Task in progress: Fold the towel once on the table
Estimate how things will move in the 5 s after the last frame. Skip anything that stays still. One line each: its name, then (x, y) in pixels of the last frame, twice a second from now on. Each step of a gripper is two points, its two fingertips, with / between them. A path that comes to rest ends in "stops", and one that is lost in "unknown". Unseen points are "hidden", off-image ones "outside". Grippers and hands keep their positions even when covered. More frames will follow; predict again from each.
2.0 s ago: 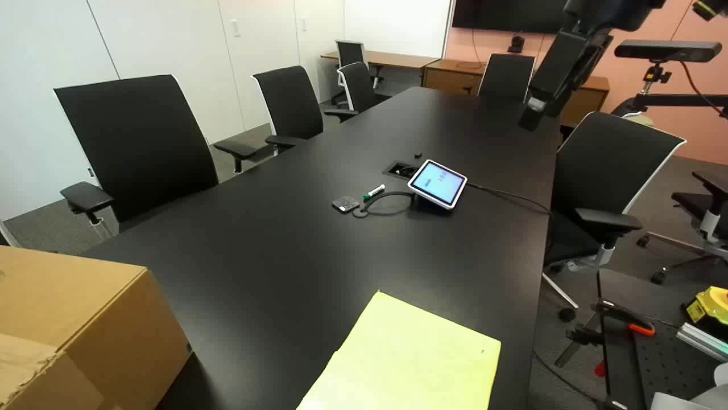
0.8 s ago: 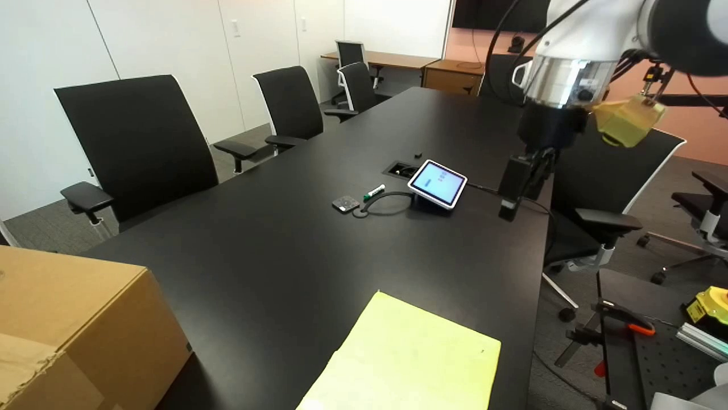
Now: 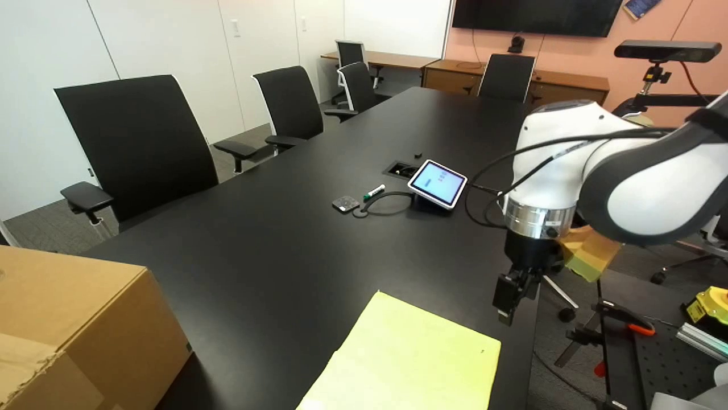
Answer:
gripper: (526, 295)/(505, 320) (531, 341)/(513, 369) (518, 359)/(498, 387) (506, 345)/(483, 366) (494, 337)/(472, 358) (488, 331)/(468, 351) (485, 335)/(465, 355) (480, 340)/(461, 361) (474, 351)/(465, 362) (477, 353)/(475, 355) (469, 349)/(467, 352)

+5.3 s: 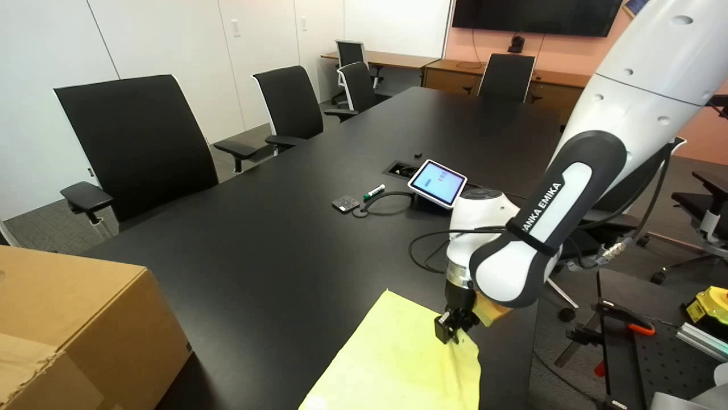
yellow towel: (400, 370) (387, 368) (374, 364) (368, 364) stops
gripper: (458, 341)/(455, 343) (428, 320)/(425, 322) (399, 297)/(395, 298) (387, 280)/(375, 282) (395, 295)/(365, 302) (407, 352)/(373, 378) (430, 387)/outside (438, 400)/outside (430, 409)/outside (412, 400)/outside (408, 393)/outside

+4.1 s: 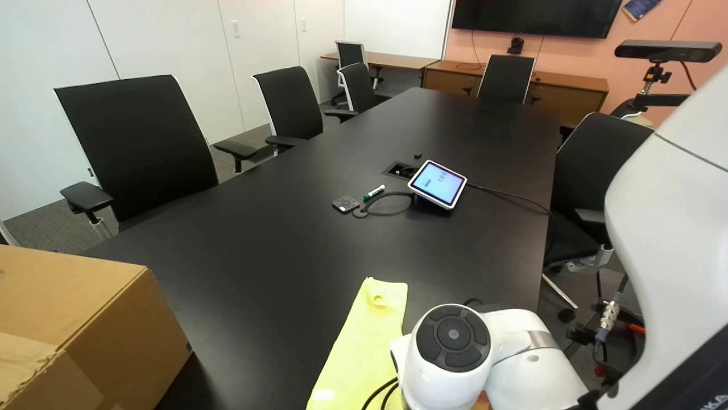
gripper: (428, 409)/outside (410, 398)/outside (408, 392)/outside (411, 395)/outside (410, 396)/outside (405, 401)/outside outside outside (387, 397)/(385, 402) (364, 382)/(363, 387) (336, 370)/(334, 375)

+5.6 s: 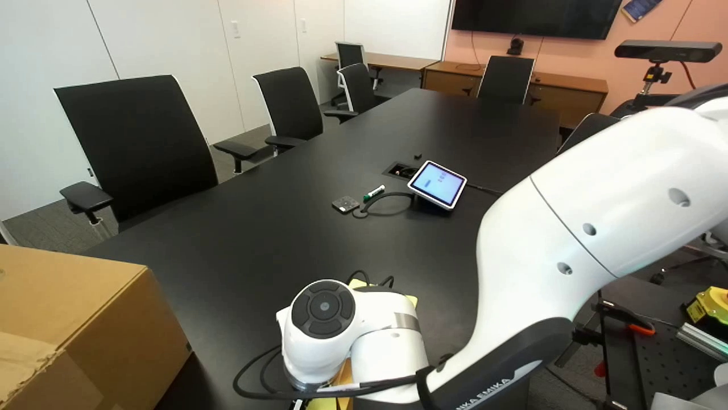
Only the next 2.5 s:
gripper: (309, 387)/(307, 392) (285, 380)/outside (334, 337)/(304, 384) (420, 333)/(386, 380) (516, 309)/(487, 356) (574, 252)/(554, 292)

